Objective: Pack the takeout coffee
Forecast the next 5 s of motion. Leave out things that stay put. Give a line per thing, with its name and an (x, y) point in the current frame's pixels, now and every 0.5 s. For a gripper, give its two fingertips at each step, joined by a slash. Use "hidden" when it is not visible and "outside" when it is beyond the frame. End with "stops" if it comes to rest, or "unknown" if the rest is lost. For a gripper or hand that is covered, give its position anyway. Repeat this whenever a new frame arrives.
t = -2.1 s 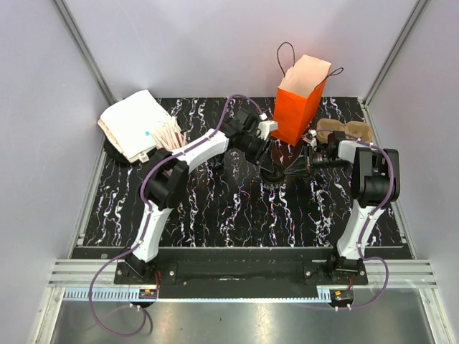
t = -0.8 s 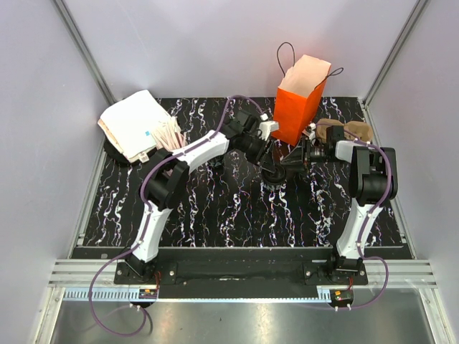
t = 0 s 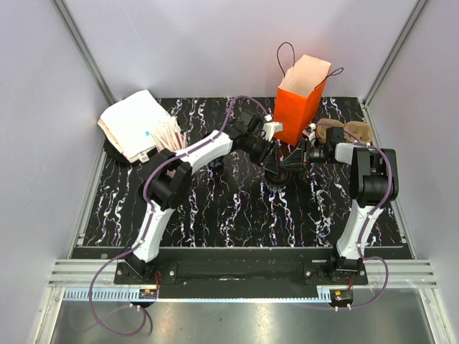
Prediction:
robot's left gripper: (271, 170)/(277, 173) (269, 171)/(275, 174) (270, 171)/(275, 174) (270, 169)/(275, 172) (261, 161)/(273, 167) (261, 162)/(274, 168) (264, 162)/(278, 170) (260, 139)/(274, 150) (224, 128)/(239, 147) (218, 140)/(231, 158) (214, 139)/(226, 155)
robot's right gripper: (281, 166)/(281, 168) (276, 166)/(277, 167) (279, 159)/(283, 164) (290, 141)/(296, 146) (292, 145)/(300, 148) (293, 151)/(302, 153) (293, 153)/(303, 154) (297, 157)/(309, 155) (310, 153)/(327, 141) (316, 168)/(333, 151) (314, 170)/(329, 153)

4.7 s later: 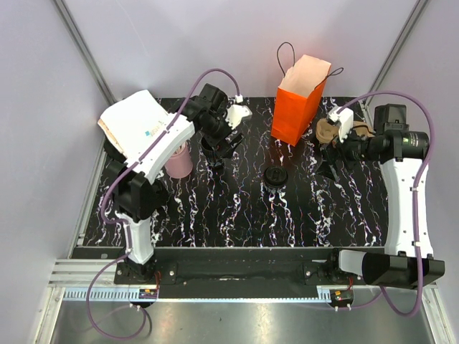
open black cup: (214, 150) (214, 150) (214, 150) (214, 147) (217, 135) (212, 131) (207, 128) stops
robot's left gripper: (218, 139)/(230, 156) (213, 141)/(224, 157) (214, 147)/(222, 158) (217, 154)/(219, 158) (221, 144)/(223, 146) (212, 135)/(214, 137) (208, 129)/(217, 138) (206, 124)/(220, 137) (211, 111)/(227, 128) (209, 115)/(227, 131) (202, 116)/(221, 132)
robot's right gripper: (316, 171)/(331, 154) (313, 170)/(327, 153) (313, 170)/(326, 153) (312, 172)/(325, 156) (311, 172)/(325, 157) (311, 173)/(325, 158) (311, 173)/(323, 158) (308, 175)/(321, 159) (293, 188)/(301, 172) (283, 186)/(288, 174) (276, 183)/(280, 173)

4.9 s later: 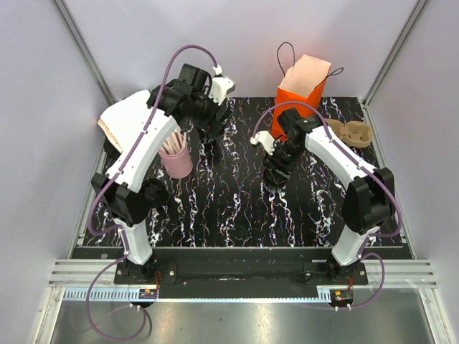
black coffee cup with lid: (275, 179) (274, 180) (274, 180) (277, 180) (292, 179) (323, 177) (341, 175) (347, 172) stops
robot's right gripper: (277, 183)/(281, 173) (274, 184)/(276, 175) (272, 184)/(274, 177) (273, 182)/(273, 182) (289, 181)/(289, 181) (324, 176)/(324, 176) (341, 173)/(341, 173) (344, 170)/(345, 170) (344, 169)/(347, 167) (345, 160)/(353, 154) (341, 138)/(363, 125)

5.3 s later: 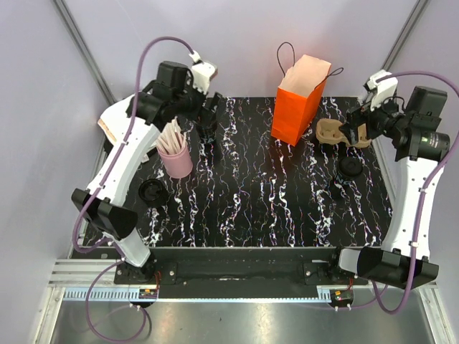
orange paper bag: (299, 100) (299, 100) (299, 100) (299, 100) (299, 100) (299, 100) (299, 100) (299, 100) (294, 99) (289, 106) (286, 113)
robot's left gripper: (192, 103)/(215, 117) (186, 95)/(211, 108) (191, 97)/(214, 110) (190, 101)/(213, 115) (191, 102)/(214, 116) (192, 102)/(215, 117) (194, 104)/(216, 118) (202, 107)/(223, 122) (204, 111)/(225, 126) stops
robot's right gripper: (340, 127)/(365, 112) (338, 93)/(357, 84) (318, 66)/(343, 56) (330, 66)/(353, 62) (329, 82)/(353, 72) (340, 78)/(363, 64) (334, 76)/(352, 62) (334, 71)/(339, 67) (329, 78)/(330, 76) (318, 76)/(318, 76) (306, 87)/(306, 87)

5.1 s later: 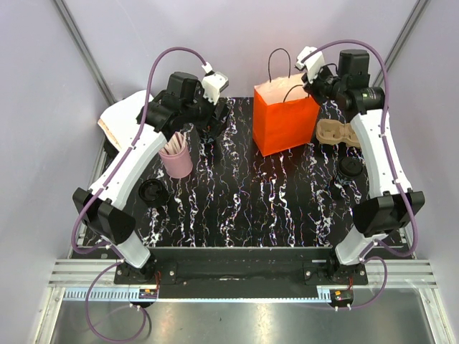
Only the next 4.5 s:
orange paper bag: (285, 114) (282, 126) (281, 136) (282, 141) stops
robot's left gripper: (206, 111)/(226, 127) (206, 111)/(226, 127) (207, 112)/(227, 127) (208, 112)/(228, 128) (205, 110)/(226, 127) (205, 122)/(224, 138) stops
robot's right gripper: (305, 89)/(305, 89) (300, 103)/(300, 103) (302, 116)/(302, 116) (301, 124)/(313, 110) (344, 131)/(367, 117) (352, 162)/(372, 153) (347, 169)/(359, 163) (343, 170)/(349, 167) (344, 172)/(348, 170) (347, 170)/(349, 169)

